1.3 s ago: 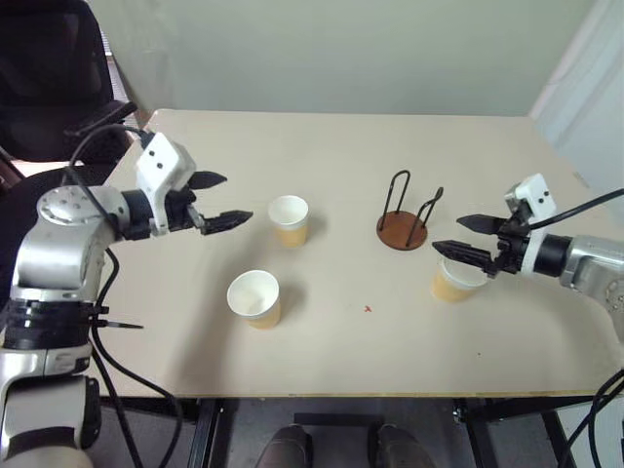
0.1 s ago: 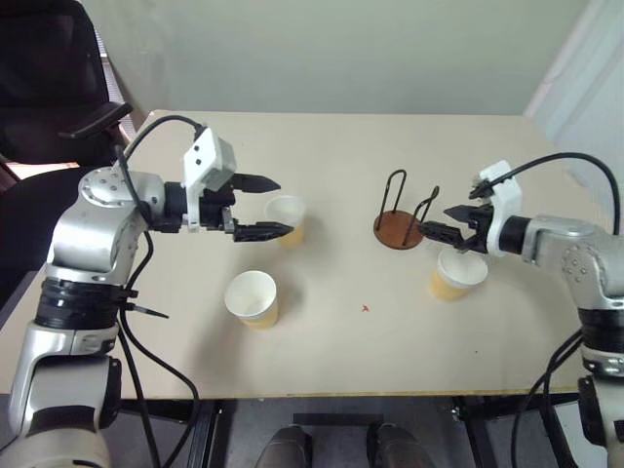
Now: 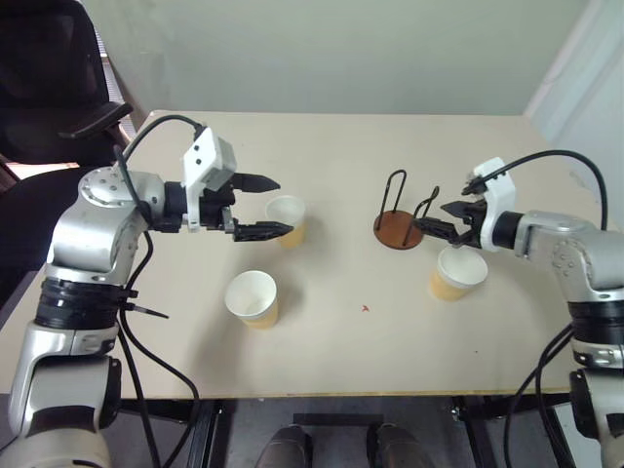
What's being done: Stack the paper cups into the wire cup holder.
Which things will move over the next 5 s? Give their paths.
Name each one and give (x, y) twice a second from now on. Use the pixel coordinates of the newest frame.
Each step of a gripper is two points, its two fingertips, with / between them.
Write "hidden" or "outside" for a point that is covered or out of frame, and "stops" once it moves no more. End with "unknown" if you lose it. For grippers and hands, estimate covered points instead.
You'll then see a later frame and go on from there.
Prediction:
wire cup holder with wooden base: (405, 215) (394, 228) (383, 241) (374, 263) (373, 291) stops
paper cup: (253, 298) (253, 298) (253, 298) (253, 298) (253, 298) (253, 298) (253, 298) (251, 299) (269, 268) (331, 222) (372, 236)
left gripper: (281, 186)/(294, 228) (282, 202)/(290, 246) (284, 218)/(285, 264) (286, 233)/(282, 281) (287, 244)/(279, 294) (271, 263)/(258, 316) (259, 287)/(238, 339) (247, 306)/(242, 334) (260, 277)/(265, 294) (315, 222)/(324, 240) (357, 235)/(361, 253)
right gripper: (440, 207)/(411, 222) (422, 220)/(403, 232) (403, 232)/(395, 241) (388, 255)/(387, 260) (387, 283)/(383, 301) (409, 292)/(405, 319) (425, 271)/(423, 301) (425, 247)/(422, 276) (431, 233)/(426, 262) (446, 241)/(439, 271) (461, 254)/(451, 285)

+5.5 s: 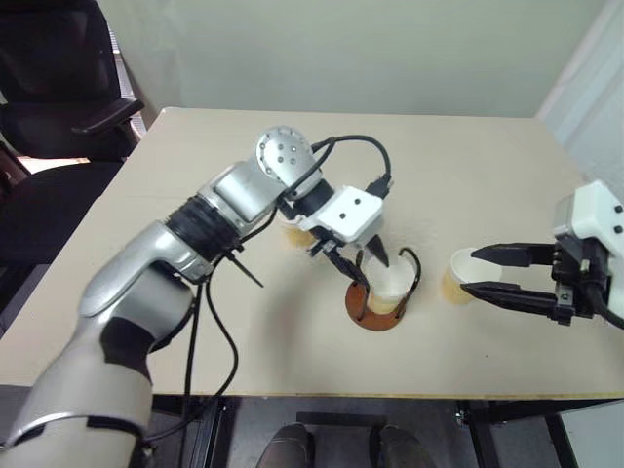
paper cup: (469, 276) (469, 276) (469, 276) (470, 275) (459, 268) (427, 249) (402, 244) (387, 264) (378, 279) stops
left gripper: (388, 266)/(370, 287) (357, 225)/(340, 266) (336, 213)/(322, 261) (327, 216)/(315, 265) (315, 209)/(307, 257) (299, 198)/(294, 246) (290, 193)/(286, 241) (289, 193)/(287, 241) (281, 198)/(281, 242) (277, 210)/(277, 247) (285, 214)/(284, 249)
right gripper: (470, 254)/(459, 286) (477, 253)/(465, 298) (476, 257)/(468, 304) (471, 271)/(464, 298) (460, 274)/(453, 287) (434, 258)/(428, 272) (412, 254)/(408, 269) (399, 238)/(402, 268) (409, 192)/(416, 244) (433, 180)/(432, 233) (436, 180)/(435, 234)

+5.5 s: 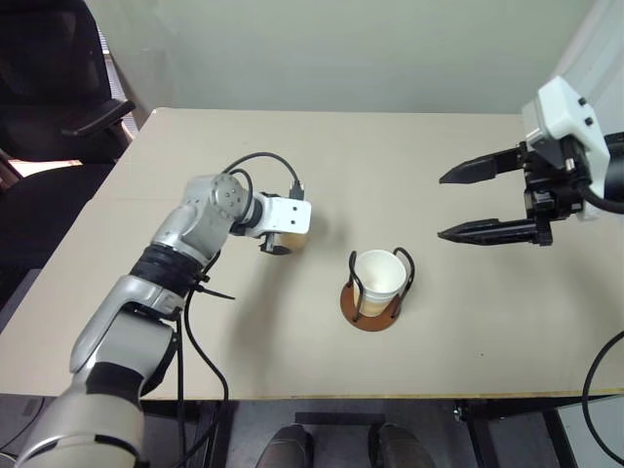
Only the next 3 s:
paper cup: (290, 223) (295, 224) (306, 222) (355, 206) (381, 220) (381, 244) (382, 268)
left gripper: (293, 218)/(292, 252) (297, 230)/(300, 246) (304, 233)/(310, 244) (346, 211)/(353, 233) (360, 206)/(367, 234) (340, 191)/(347, 225) (320, 176)/(326, 216)
right gripper: (439, 181)/(437, 234) (438, 183)/(437, 237) (441, 189)/(441, 242) (477, 194)/(484, 254) (494, 199)/(497, 257) (495, 203)/(492, 253) (496, 207)/(487, 248)

